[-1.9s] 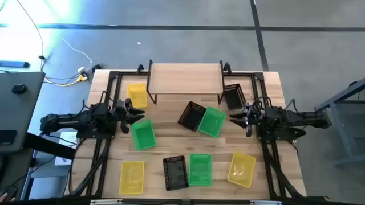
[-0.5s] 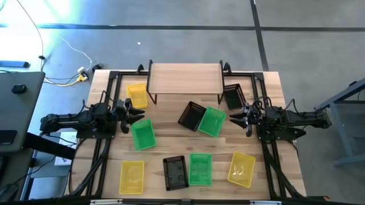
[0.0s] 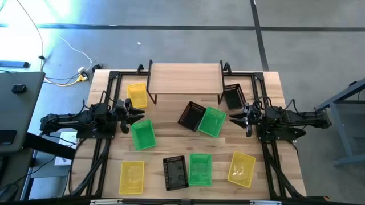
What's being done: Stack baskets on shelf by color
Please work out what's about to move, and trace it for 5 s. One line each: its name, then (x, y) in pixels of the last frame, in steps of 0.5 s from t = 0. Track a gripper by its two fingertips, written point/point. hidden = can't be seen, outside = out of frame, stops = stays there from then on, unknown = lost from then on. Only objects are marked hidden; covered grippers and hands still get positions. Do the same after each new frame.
robot's right gripper: (229, 120)/(229, 117) (229, 120)/(229, 117) (229, 119)/(229, 116) (233, 107)/(233, 105) (235, 100)/(235, 98) (220, 112)/(220, 109) (212, 127)/(213, 124) (210, 134)/(211, 130) (208, 136)/(209, 132) (209, 136)/(209, 134) (209, 140)/(209, 140)

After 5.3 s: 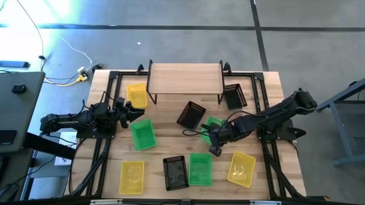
green plastic basket: (214, 131) (206, 128) (202, 102) (211, 81) (217, 75) (211, 78) stops
robot's right gripper: (212, 141)/(212, 141) (206, 137)/(206, 137) (206, 116)/(206, 116) (216, 93)/(216, 93) (219, 91)/(219, 91) (214, 91)/(214, 91) (214, 89)/(214, 89) stops

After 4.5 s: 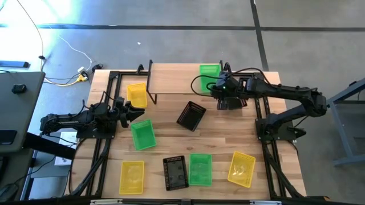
robot's left gripper: (145, 110)/(144, 113) (145, 110)/(144, 112) (140, 103)/(140, 106) (136, 102)/(137, 105) (140, 115)/(140, 119) (133, 138)/(132, 143) (127, 164)/(126, 168) (125, 184)/(124, 189) (127, 188)/(127, 193) stops
robot's right gripper: (212, 92)/(213, 89) (213, 91)/(213, 87) (211, 88)/(212, 84) (209, 80)/(210, 77) stops

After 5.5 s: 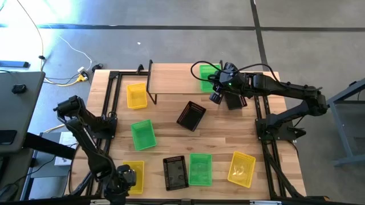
yellow plastic basket: (132, 177) (133, 179) (133, 182) (136, 174) (144, 142) (150, 105) (153, 78) (157, 71) (160, 76) stops
robot's left gripper: (130, 190)/(129, 195) (131, 193)/(131, 197) (131, 197)/(131, 197) (133, 188)/(133, 188) (142, 156)/(142, 156) (150, 116)/(150, 116) (155, 88)/(155, 88) (157, 86)/(157, 86) (159, 89)/(159, 89) stops
robot's right gripper: (210, 82)/(211, 79) (210, 82)/(212, 79) (209, 84)/(210, 81) (206, 92)/(207, 89) (205, 98)/(206, 95) stops

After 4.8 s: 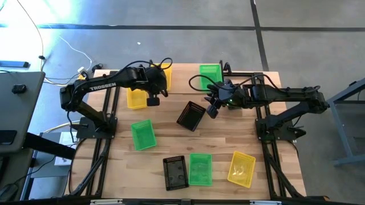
black plastic basket: (192, 116) (192, 116) (192, 116) (192, 116) (192, 116) (192, 116) (191, 117) (190, 118) (190, 120) (186, 127) (183, 126)
robot's left gripper: (159, 88)/(159, 89) (159, 87)/(159, 91) (158, 85)/(159, 90) (155, 84)/(157, 89) (153, 93)/(154, 98) (151, 101)/(152, 106) stops
robot's right gripper: (204, 98)/(206, 96) (204, 98)/(206, 96) (203, 102)/(205, 99) (198, 104)/(202, 98) (186, 115)/(188, 108) (184, 130)/(185, 124) (185, 131)/(187, 125) (186, 131)/(187, 127) (187, 134)/(187, 134) (186, 138)/(186, 138) (187, 139)/(187, 139)

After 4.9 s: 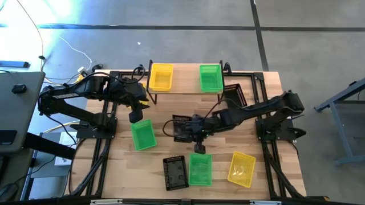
black plastic basket: (183, 129) (180, 114) (181, 86) (183, 83) (185, 79) stops
robot's left gripper: (148, 101)/(149, 106) (148, 100)/(149, 105) (148, 100)/(150, 105) (147, 100)/(150, 104) (142, 101)/(146, 103) (138, 102)/(142, 104) (135, 106)/(140, 109) (135, 107)/(140, 109) (135, 108)/(140, 110) (132, 119)/(137, 120) (128, 130)/(133, 130)
robot's right gripper: (187, 140)/(187, 140) (186, 126)/(186, 126) (185, 101)/(185, 101) (189, 84)/(189, 84) (190, 86)/(190, 86) (189, 89)/(189, 89) (191, 90)/(191, 89) (188, 90)/(188, 87) stops

